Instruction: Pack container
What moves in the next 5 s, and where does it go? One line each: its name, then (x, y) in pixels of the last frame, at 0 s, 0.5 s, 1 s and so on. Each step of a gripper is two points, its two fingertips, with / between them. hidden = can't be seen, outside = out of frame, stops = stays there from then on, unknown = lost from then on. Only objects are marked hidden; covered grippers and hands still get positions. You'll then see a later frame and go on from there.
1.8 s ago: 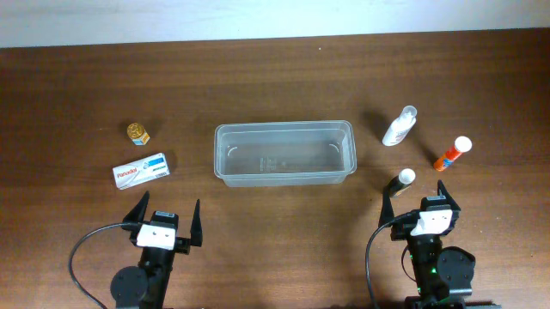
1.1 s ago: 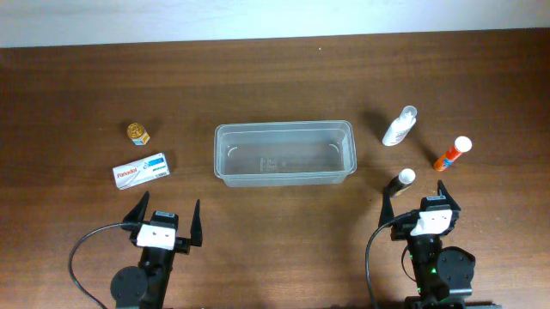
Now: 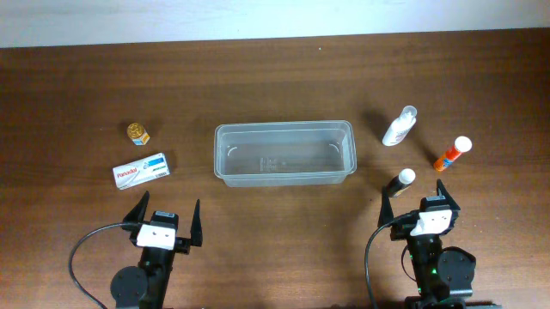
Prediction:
robot's right gripper: (386, 188)/(432, 183) (401, 169)/(454, 163) (393, 108)/(443, 105) (378, 109)/(420, 121) (391, 107)/(428, 130) (405, 106)/(439, 130) (396, 105)/(428, 128) (388, 114)/(412, 130) (394, 121)/(406, 128) (402, 129)/(411, 133) (407, 114)/(416, 117)

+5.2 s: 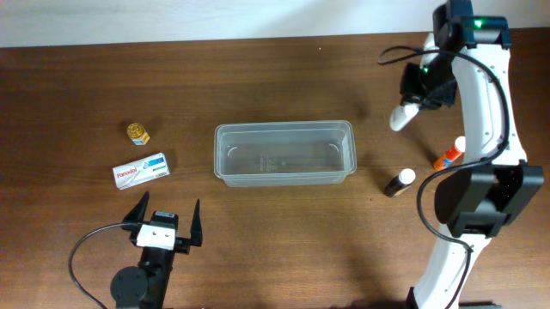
white spray bottle: (408, 112) (359, 104) (321, 125) (330, 139) (329, 143) (336, 148) stops
robot's right gripper: (399, 102)/(409, 105) (353, 95)/(363, 96) (315, 129)/(325, 126) (323, 136)/(332, 134) (321, 140)/(330, 139) (328, 144)/(338, 144) stops

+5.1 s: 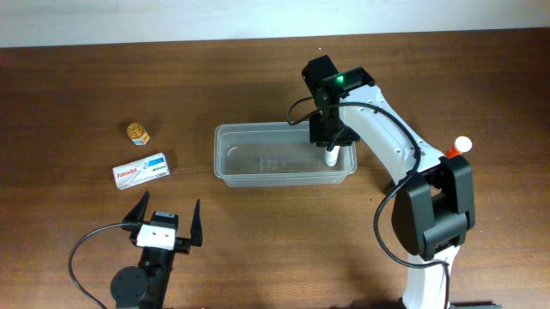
dark bottle with white cap: (400, 183) (400, 183) (400, 183) (400, 183) (400, 183) (400, 183) (400, 183) (401, 186) (404, 181) (414, 152) (365, 115)
robot's right gripper: (326, 143)/(337, 143) (323, 143)/(339, 143) (325, 127)/(343, 126) (350, 92)/(379, 94) (410, 135)/(441, 144) (404, 163)/(425, 177) (397, 173)/(416, 188) (400, 179)/(408, 186) (402, 180)/(408, 183) (413, 141)/(420, 143) (361, 105)/(368, 105)

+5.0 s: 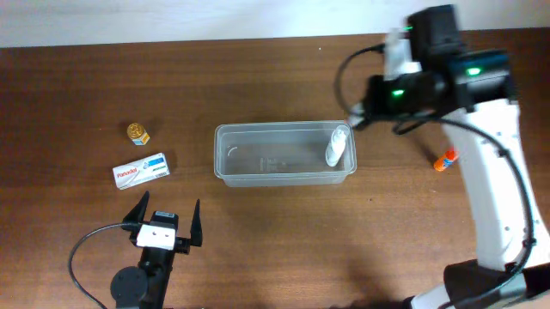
dark bottle with white cap: (365, 115) hidden hidden (310, 142) (312, 146) (313, 149) (315, 149) (315, 149) (316, 150) (313, 149) (311, 148)
robot's right gripper: (361, 105)/(368, 105) (310, 119)/(317, 117) (302, 129)/(309, 128) (304, 132)/(311, 131) (306, 138)/(312, 137) (305, 141)/(311, 141) (308, 139)/(314, 138) (308, 139)/(314, 139) (307, 141)/(316, 140) stops

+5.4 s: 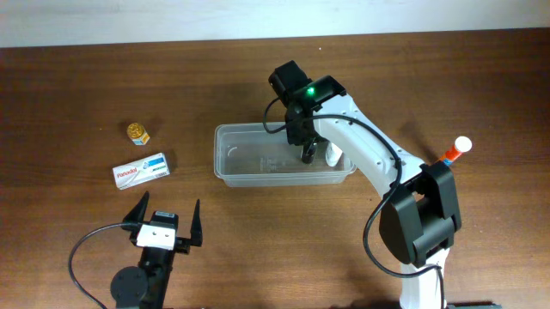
orange tube with white cap: (452, 154) (452, 154) (452, 154) (452, 154) (452, 154) (452, 154) (452, 154) (452, 154) (452, 154) (455, 154) (435, 136)
robot's right gripper: (306, 135)/(320, 133) (306, 120)/(321, 118) (332, 85)/(368, 84) (422, 103)/(461, 113) (456, 130)/(490, 144) (451, 129)/(481, 143) (445, 133)/(474, 146) (441, 142)/(467, 153) (447, 146)/(462, 152) (456, 146)/(462, 149) (453, 148)/(460, 151)

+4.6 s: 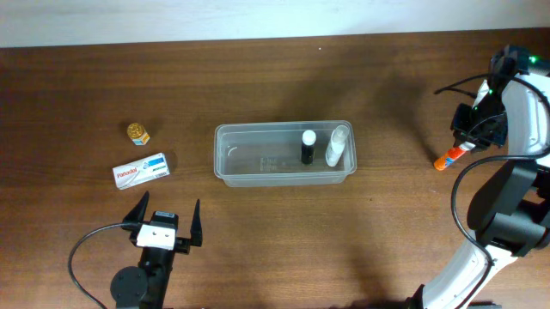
orange tube with white cap: (455, 154) (429, 132) (403, 109) (368, 103) (328, 125) (332, 150) (336, 149) (334, 155) (333, 160) stops
robot's right gripper: (457, 146)/(463, 149) (454, 145)/(460, 147) (421, 96)/(430, 98) (374, 97)/(383, 96) (328, 132)/(337, 129) (330, 148)/(339, 146) (333, 146)/(342, 144) (330, 154)/(339, 153) (328, 160)/(337, 159) (327, 161)/(336, 159) (327, 166)/(336, 165)

